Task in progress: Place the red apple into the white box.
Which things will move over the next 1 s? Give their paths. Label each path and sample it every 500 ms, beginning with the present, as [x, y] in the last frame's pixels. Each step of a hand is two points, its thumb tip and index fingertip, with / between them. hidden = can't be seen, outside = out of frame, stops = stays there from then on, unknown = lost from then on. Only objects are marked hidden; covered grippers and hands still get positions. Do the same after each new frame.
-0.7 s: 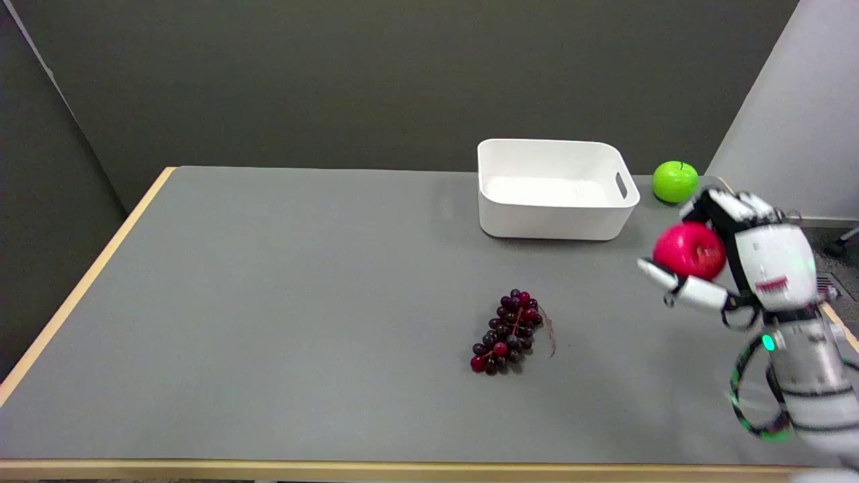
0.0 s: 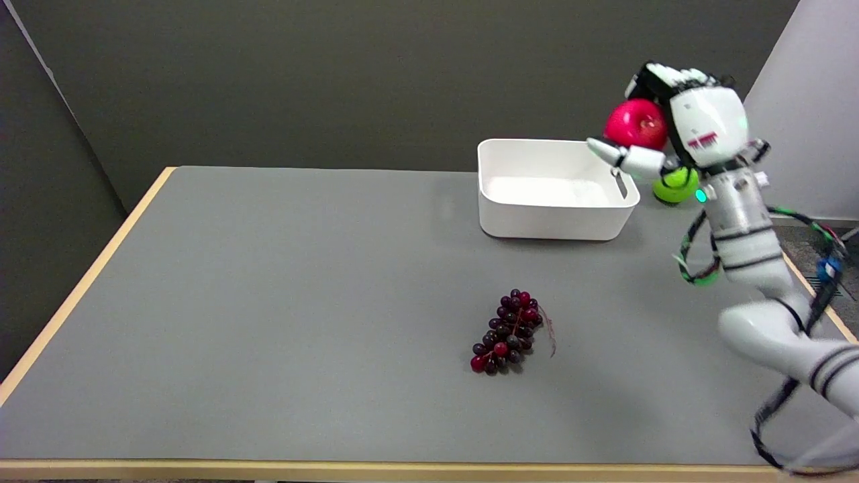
red apple: [636, 127] [592, 120] [567, 143]
white robot hand: [589, 141]/[627, 95] [552, 137]/[581, 96] [537, 154]/[552, 119]

